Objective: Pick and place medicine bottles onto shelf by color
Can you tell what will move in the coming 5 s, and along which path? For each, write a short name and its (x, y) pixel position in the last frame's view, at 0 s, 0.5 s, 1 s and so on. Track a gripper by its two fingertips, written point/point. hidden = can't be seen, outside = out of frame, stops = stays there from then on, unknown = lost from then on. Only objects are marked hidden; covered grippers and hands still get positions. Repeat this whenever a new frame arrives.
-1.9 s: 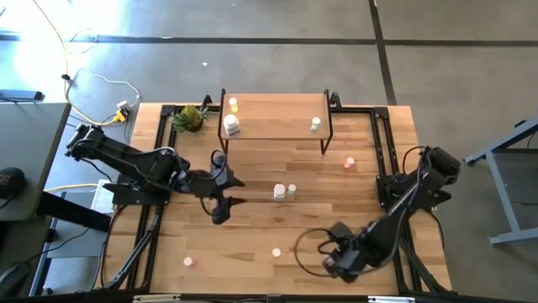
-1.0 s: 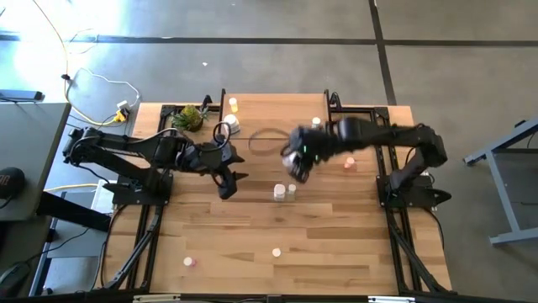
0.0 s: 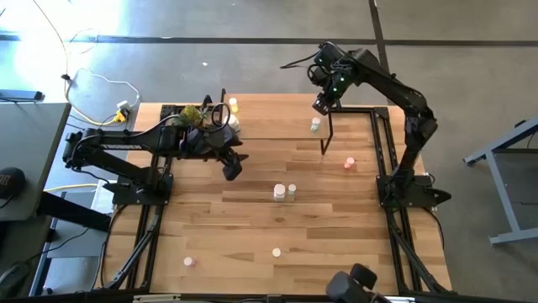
small pink bottle: (190, 263) (190, 263) (190, 263) (190, 263) (190, 263) (190, 263) (190, 263) (190, 263) (190, 263) (190, 262) (198, 250)
robot's left gripper: (243, 144)/(248, 155) (241, 138)/(247, 149) (241, 138)/(247, 149) (236, 151)/(241, 162) (218, 193)/(221, 206) (199, 224)/(201, 239) (188, 243)/(192, 257) (185, 250)/(190, 263) (186, 253)/(192, 265) (189, 256)/(191, 261) (193, 252)/(196, 257)
robot's right gripper: (320, 105)/(323, 100) (320, 106)/(323, 101) (319, 107)/(323, 99) (318, 97)/(323, 90) (312, 84)/(318, 77) (307, 107)/(313, 99) (304, 117)/(309, 109) stops

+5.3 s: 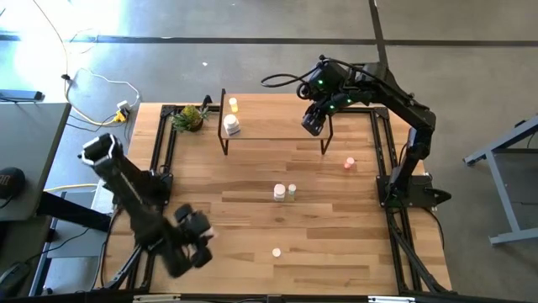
small pink bottle: (211, 233) (233, 178) (246, 140) (250, 109) (252, 103) (253, 113) (254, 119) stops
robot's left gripper: (211, 229)/(214, 235) (231, 175)/(234, 180) (247, 135)/(250, 141) (246, 102)/(249, 108) (251, 98)/(253, 104) (250, 110)/(251, 116) (253, 117)/(254, 122) (254, 119)/(254, 124) (253, 115)/(253, 124) (255, 106)/(257, 118) (250, 101)/(253, 112)
robot's right gripper: (304, 119)/(309, 111) (306, 112)/(312, 104) (309, 106)/(315, 98) (309, 104)/(316, 96) (310, 101)/(318, 95) (310, 101)/(318, 95) (310, 101)/(318, 95) (310, 101)/(318, 95) (310, 102)/(317, 96) (312, 102)/(319, 95) (316, 107)/(321, 99)

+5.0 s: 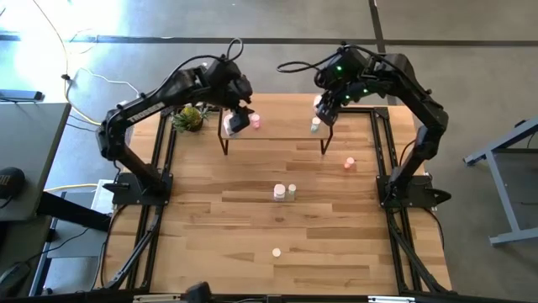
small green bottle: (292, 192) (292, 192) (292, 192) (292, 192) (292, 192) (292, 192) (292, 192) (292, 192) (293, 188) (293, 151) (297, 102)
robot's left gripper: (250, 101)/(253, 112) (246, 122)/(250, 132) (248, 142)/(252, 153) (244, 162)/(245, 173) (237, 174)/(238, 185) (237, 174)/(238, 185) (237, 171)/(239, 181) (237, 171)/(239, 181) (237, 171)/(239, 181) (237, 161)/(240, 172) (235, 148)/(240, 158)
robot's right gripper: (316, 107)/(321, 99) (312, 137)/(315, 129) (306, 164)/(309, 156) (300, 187)/(301, 179) (294, 193)/(295, 184) (293, 188)/(295, 180) (291, 192)/(292, 183) (290, 193)/(291, 186) (291, 192)/(292, 188) (290, 156)/(292, 152) (299, 95)/(302, 91)

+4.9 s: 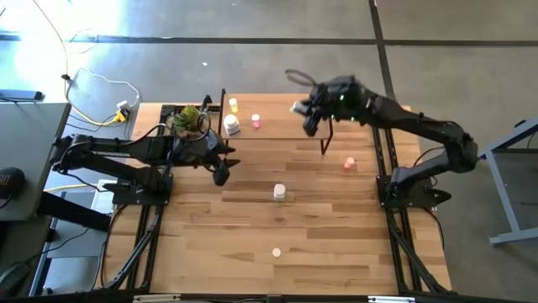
small green bottle: (296, 108) (299, 85) (299, 75) (292, 93) (292, 106) stops
robot's left gripper: (236, 151)/(240, 161) (234, 142)/(239, 151) (233, 140)/(238, 148) (233, 140)/(238, 149) (233, 141)/(238, 149) (233, 141)/(238, 149) (237, 146)/(241, 155) (246, 157)/(249, 168) (260, 166)/(262, 183) (277, 179)/(276, 197) (280, 183)/(280, 199)
robot's right gripper: (295, 109)/(298, 105) (305, 78)/(308, 74) (298, 72)/(301, 69) (292, 95)/(294, 92) (290, 108)/(293, 105) (290, 108)/(293, 104) (290, 101)/(294, 95) (291, 105)/(296, 100) (294, 105)/(301, 99) stops

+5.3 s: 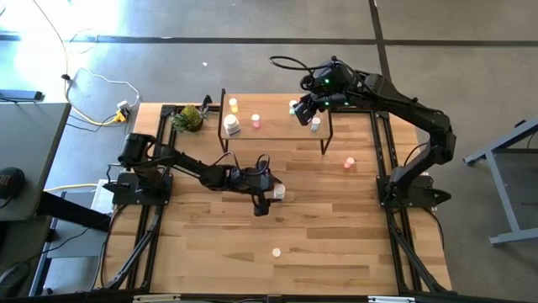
wide white medicine bottle: (279, 193) (279, 193) (279, 193) (280, 190) (282, 156) (273, 107) (260, 96) (255, 99) (255, 101) stops
robot's left gripper: (281, 184)/(282, 200) (281, 181)/(282, 196) (281, 183)/(281, 195) (281, 185)/(281, 194) (286, 152)/(288, 162) (270, 91)/(276, 99) (256, 87)/(263, 92) (250, 91)/(257, 95) (252, 95)/(259, 100) (251, 94)/(261, 101) (248, 87)/(260, 96)
robot's right gripper: (294, 106)/(300, 101) (294, 106)/(300, 101) (294, 106)/(300, 101) (296, 105)/(302, 99) (305, 96)/(311, 91) (305, 96)/(312, 90) (309, 90)/(317, 86) (309, 91)/(317, 88) (313, 115)/(321, 112) (316, 127)/(324, 123) (331, 131)/(340, 126)

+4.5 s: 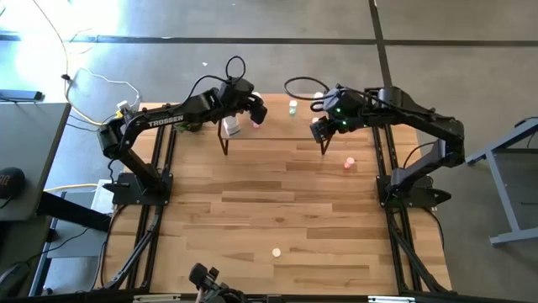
small coral red bottle: (349, 163) (349, 163) (349, 163) (349, 163) hidden hidden hidden (338, 164) (327, 131) (320, 112) hidden
robot's left gripper: (251, 94)/(261, 101) (248, 86)/(260, 96) (242, 88)/(253, 99) (243, 113)/(250, 125) (238, 122)/(246, 133) (238, 122)/(246, 133) (238, 122)/(246, 133) (238, 121)/(245, 133) stops
robot's right gripper: (317, 127)/(325, 123) (331, 131)/(340, 127) (344, 148)/(353, 145) (347, 159)/(356, 159) (346, 162)/(355, 163) (345, 160)/(354, 162) (346, 162)/(351, 162) (334, 169)/(339, 170) (317, 141)/(321, 140) (311, 106)/(315, 104) (304, 112)/(308, 109)

